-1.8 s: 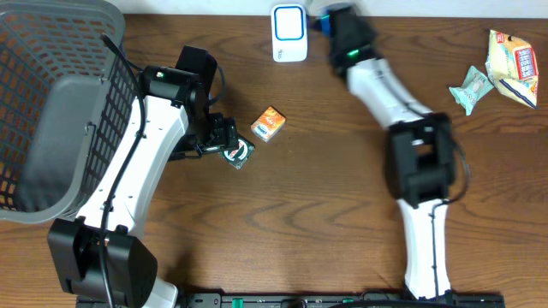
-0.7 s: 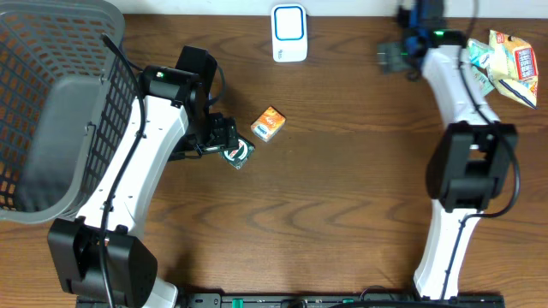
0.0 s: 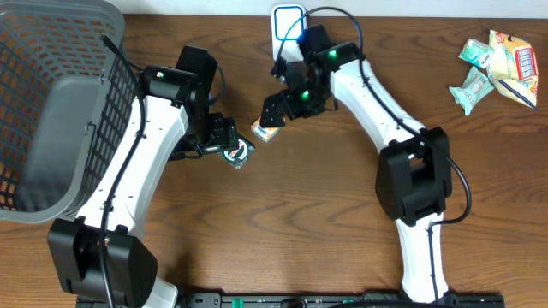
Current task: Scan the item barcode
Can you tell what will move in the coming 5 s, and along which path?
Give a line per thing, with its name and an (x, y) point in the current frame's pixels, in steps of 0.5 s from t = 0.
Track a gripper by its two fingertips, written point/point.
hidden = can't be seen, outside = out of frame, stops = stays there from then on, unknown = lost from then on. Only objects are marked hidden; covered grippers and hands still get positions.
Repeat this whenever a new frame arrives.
robot's right gripper: (263, 123)/(291, 115) (242, 148)/(275, 141) (255, 134)/(293, 144) (267, 121)/(302, 138) (273, 124)/(290, 135) (261, 121)/(277, 132) (263, 123)/(277, 132) (262, 124)/(274, 130) (268, 128)/(268, 128) (269, 128)/(269, 128) (279, 118)/(279, 118)

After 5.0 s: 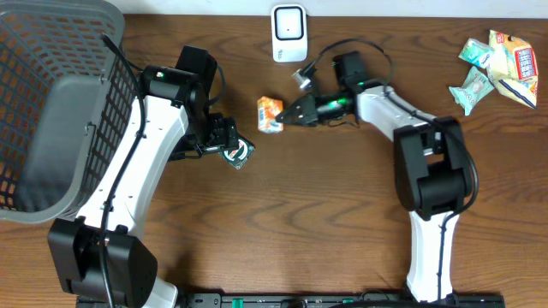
small orange pack: (271, 115) (307, 93) (301, 99) (306, 100) (294, 109) (292, 117) (319, 107) (302, 52) hidden hidden hidden
robot's right gripper: (279, 118)/(279, 118) (314, 98)/(314, 98) (307, 105)/(307, 105) (314, 102)/(314, 102) (298, 112)/(298, 112) (300, 118)/(300, 118) (333, 115)/(333, 115) (314, 65)/(314, 65) (311, 9)/(311, 9) (299, 7)/(299, 7) (300, 17)/(300, 17)

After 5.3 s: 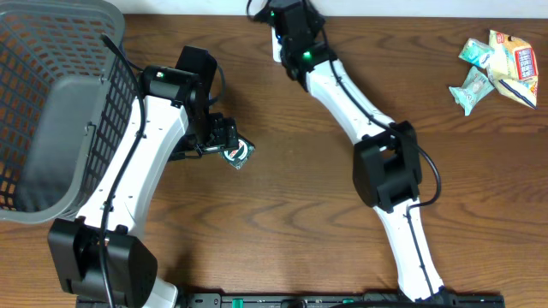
small orange pack: hidden hidden (459, 71) (444, 63) stops
dark green box with round white label: (238, 151) (238, 151) (238, 151) (238, 151) (238, 151) (238, 151) (238, 151) (258, 144) (289, 133) stops
robot's right gripper: (311, 11)/(311, 11) (454, 21)/(454, 21) (487, 46)/(524, 48) (378, 48)/(404, 52) (278, 114)/(307, 101) (242, 136)/(264, 123) (238, 142)/(253, 134) (259, 141)/(276, 136) (300, 117)/(323, 115) (271, 127)/(308, 122) (273, 134)/(304, 129)

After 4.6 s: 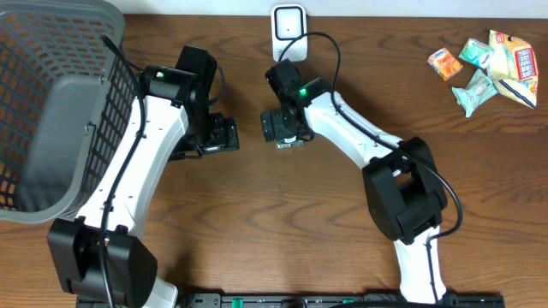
dark green box with round white label: (289, 133) (289, 133) (289, 133) (291, 129) (302, 108) (309, 91) (302, 98) (290, 102) hidden (297, 10) hidden
robot's right gripper: (270, 131)/(307, 126) (275, 136)/(302, 131) (276, 138)/(299, 134) (281, 129)/(299, 133) (304, 91)/(306, 107) (306, 80)/(307, 100) (300, 83)/(303, 101) (280, 90)/(295, 97) (286, 42)/(303, 46) (287, 5)/(307, 7) (282, 20)/(304, 19)

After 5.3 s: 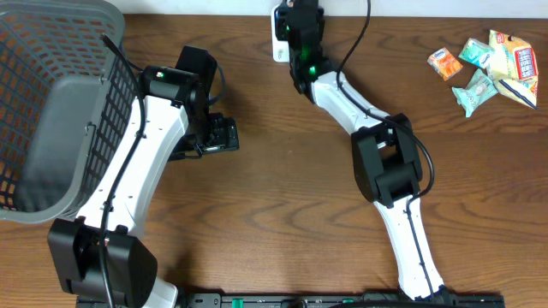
small teal tissue pack: (476, 53) (476, 53) (476, 53) (476, 53) hidden hidden hidden (474, 52) (471, 48) (470, 44) hidden
dark green box with round white label: hidden (350, 53) (350, 53) hidden hidden hidden hidden hidden (481, 68) (481, 68) hidden
robot's right gripper: (289, 0)/(312, 1) outside/(384, 4) (394, 5)/(422, 17) (330, 42)/(361, 47) (348, 49)/(377, 53) (356, 54)/(375, 57) (402, 55)/(421, 61) (497, 32)/(540, 51) (462, 57)/(497, 81) (419, 69)/(457, 93) (366, 90)/(417, 97)

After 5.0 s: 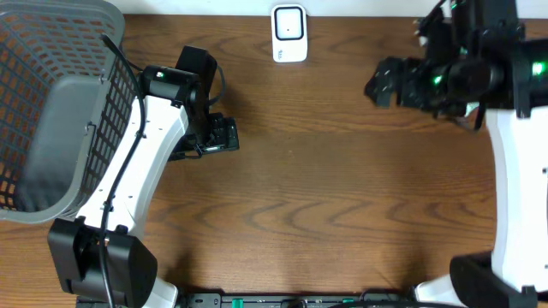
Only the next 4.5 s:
robot's right gripper: (366, 90)/(417, 97) (349, 139)/(408, 127) (352, 169)/(406, 157) (348, 182)/(399, 170) (348, 183)/(399, 171) (349, 183)/(399, 171) (372, 167)/(422, 164) (384, 177)/(432, 174) (380, 185)/(426, 177) (373, 184)/(418, 172)

